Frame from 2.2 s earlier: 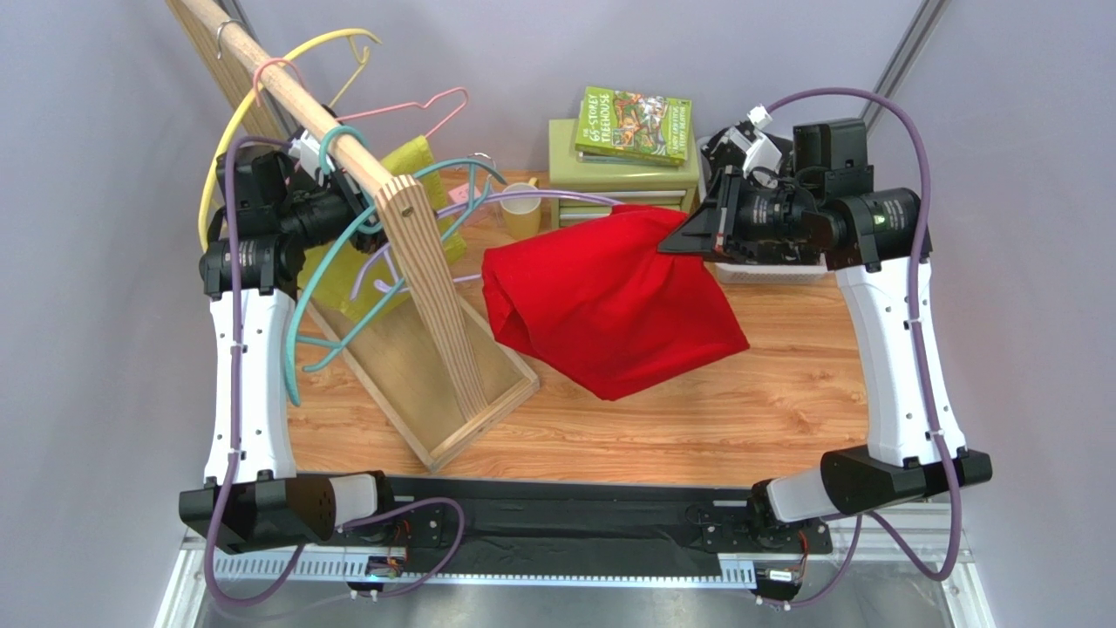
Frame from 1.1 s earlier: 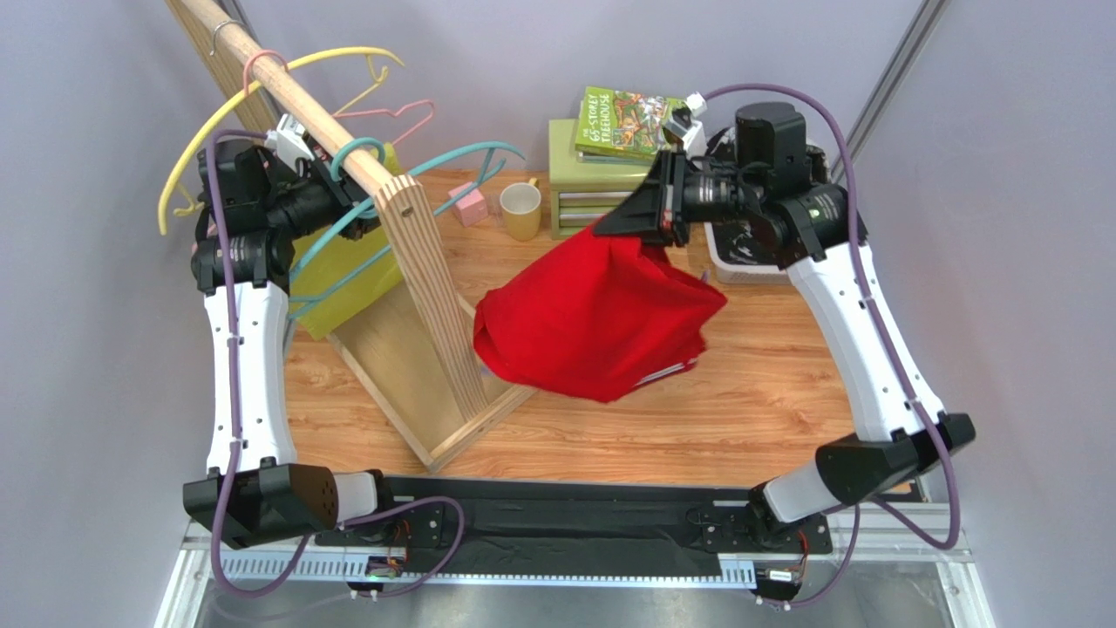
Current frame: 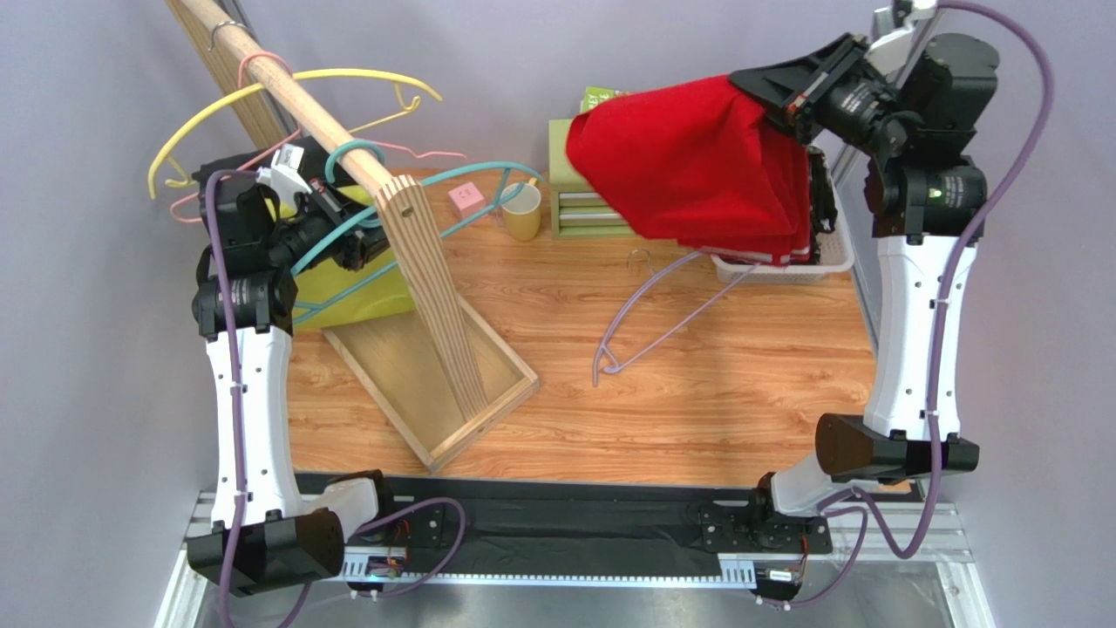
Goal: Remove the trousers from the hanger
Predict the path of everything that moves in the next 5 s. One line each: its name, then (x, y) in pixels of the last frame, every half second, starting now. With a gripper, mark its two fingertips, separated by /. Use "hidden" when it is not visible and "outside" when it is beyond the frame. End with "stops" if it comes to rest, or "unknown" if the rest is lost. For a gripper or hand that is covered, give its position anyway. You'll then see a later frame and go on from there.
red trousers: (697, 166) (759, 148) (753, 160) (759, 167) stops
robot's left gripper: (413, 222)/(413, 222) (416, 233)/(416, 233) (417, 237)/(417, 237) (417, 254)/(417, 254) (410, 274)/(412, 271) (374, 263)/(393, 237) (331, 299)/(354, 265) (326, 292)/(348, 265) (302, 286)/(333, 270) (299, 269)/(337, 274) (296, 269)/(335, 280)
robot's right gripper: (737, 78)/(737, 79) (787, 69)/(787, 70) (804, 73)/(804, 74) (822, 102)/(830, 124) (803, 139)/(836, 174) (664, 219)/(711, 226) (643, 245)/(689, 256) (659, 243)/(689, 273) (668, 246)/(686, 275) (675, 267)/(679, 274) (674, 278)/(674, 278)

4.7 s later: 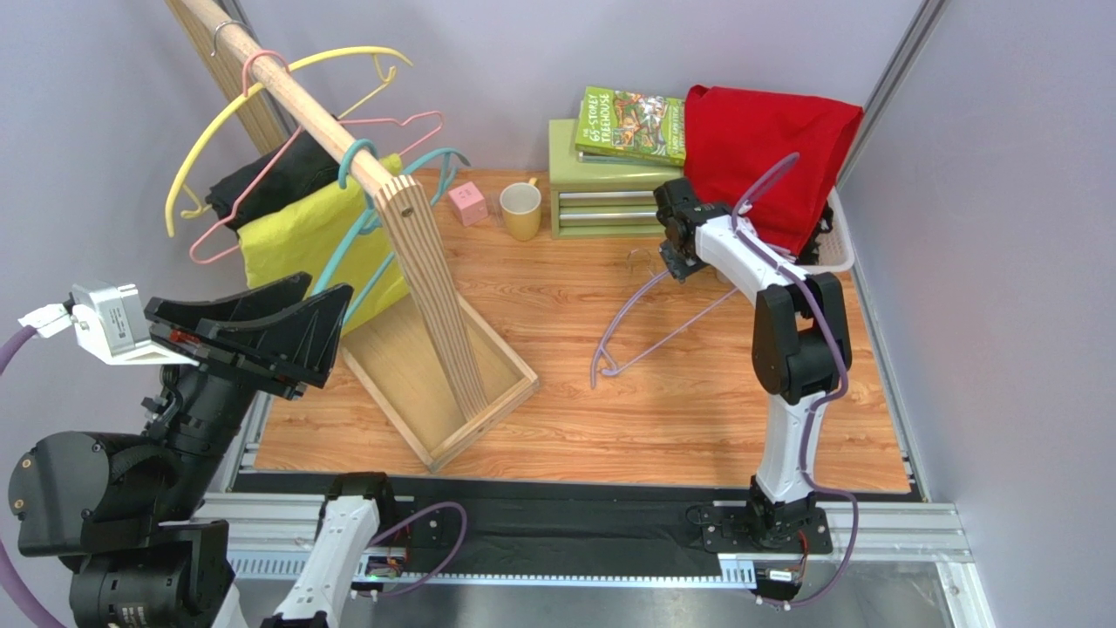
purple hanger: (680, 300) (687, 276) (689, 214) (670, 127) (621, 115) (558, 131) (493, 162) (471, 181) (460, 201) (461, 221) (429, 262)
robot's left gripper: (309, 270)/(345, 279) (266, 275)/(310, 280) (252, 290)/(299, 289) (269, 295)/(312, 294) (307, 289)/(344, 291) (310, 292)/(344, 292) (309, 292)/(344, 292) (310, 292)/(344, 293) (310, 294)/(345, 296) (345, 299)/(374, 321) (437, 294)/(437, 330)
robot's right gripper: (678, 270)/(678, 270) (667, 260)/(667, 260) (664, 177)/(665, 178) (647, 73)/(648, 74) (588, 96)/(589, 96) (534, 73)/(535, 74) (460, 121)/(461, 122) (451, 123)/(452, 123) (428, 146)/(428, 147) (440, 173)/(440, 174) (471, 199)/(489, 213)

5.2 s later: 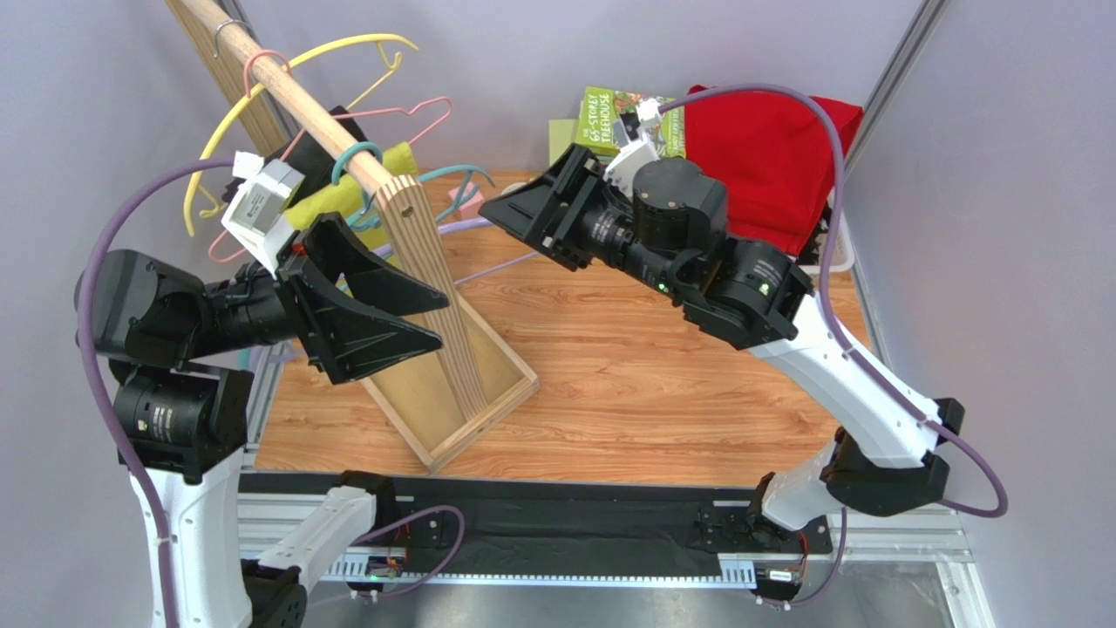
red trousers: (765, 167) (765, 167) (765, 167) (765, 167) (767, 168) (774, 171) (782, 180) stops
robot's left gripper: (448, 297)/(443, 332) (523, 360)/(500, 393) (591, 381)/(590, 411) (564, 385)/(565, 416) (545, 404)/(550, 434) (544, 399)/(553, 429) (552, 395)/(563, 424) (535, 384)/(547, 414) (528, 393)/(538, 424) (508, 445)/(508, 477) (526, 468)/(526, 496)
robot's right gripper: (485, 207)/(510, 223) (615, 291)/(649, 299) (664, 337)/(698, 352) (719, 218)/(744, 240) (709, 100)/(714, 104) (770, 130)/(775, 135) (776, 157)/(782, 164) (778, 143)/(788, 153) (662, 271)/(686, 280) (630, 379)/(651, 383) (629, 396)/(641, 394)

